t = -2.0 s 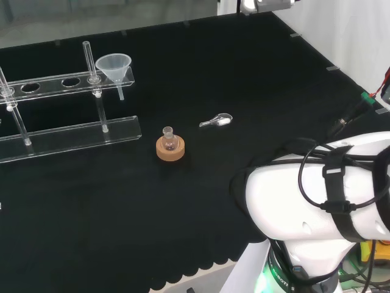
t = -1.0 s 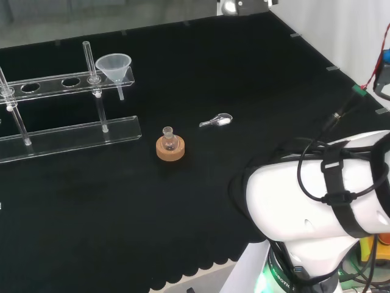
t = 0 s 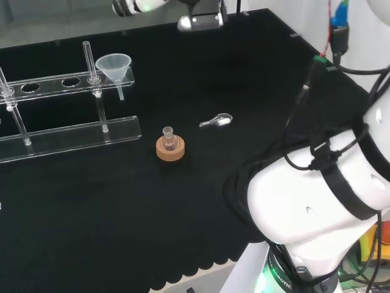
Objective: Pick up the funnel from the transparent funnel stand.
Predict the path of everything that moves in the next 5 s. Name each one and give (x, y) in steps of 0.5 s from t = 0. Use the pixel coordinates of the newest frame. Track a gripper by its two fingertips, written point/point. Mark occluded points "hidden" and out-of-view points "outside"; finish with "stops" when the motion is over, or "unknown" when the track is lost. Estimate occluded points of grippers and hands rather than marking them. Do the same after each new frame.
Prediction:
robot gripper: (116, 9)/(124, 1) (101, 24)/(109, 12) (92, 38)/(101, 22) (93, 50)/(101, 33) (96, 62)/(102, 43) (94, 69)/(101, 50) (92, 74)/(100, 55) (91, 79)/(100, 60) (91, 82)/(100, 62) (92, 82)/(101, 63) (95, 82)/(103, 64)

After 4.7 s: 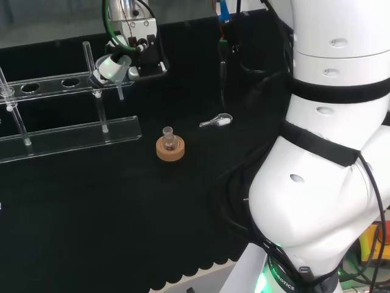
translucent plastic funnel: (115, 69) (115, 69) (115, 70) (114, 70) (114, 70) (113, 71) (113, 72) (113, 71) (112, 69) (112, 66) (113, 58)
robot gripper: (92, 82)/(101, 63) (97, 82)/(105, 65) (101, 82)/(108, 66) (104, 81)/(110, 67) (106, 79)/(112, 68) (108, 77)/(113, 69) (107, 80)/(112, 71) (105, 81)/(112, 71) (104, 80)/(111, 70) (102, 78)/(110, 68) (103, 72)/(111, 62)

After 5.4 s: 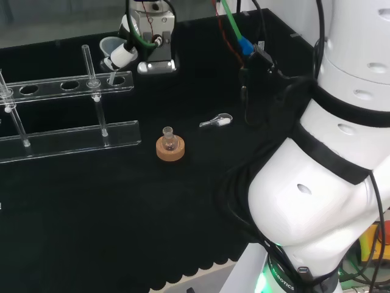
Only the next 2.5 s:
translucent plastic funnel: (115, 52) (118, 37) (128, 32) (138, 27) (150, 28) (155, 33)
robot gripper: (105, 67)/(113, 56) (112, 56)/(118, 44) (122, 51)/(128, 39) (133, 46)/(138, 35) (145, 48)/(150, 37) (151, 53)/(155, 42)

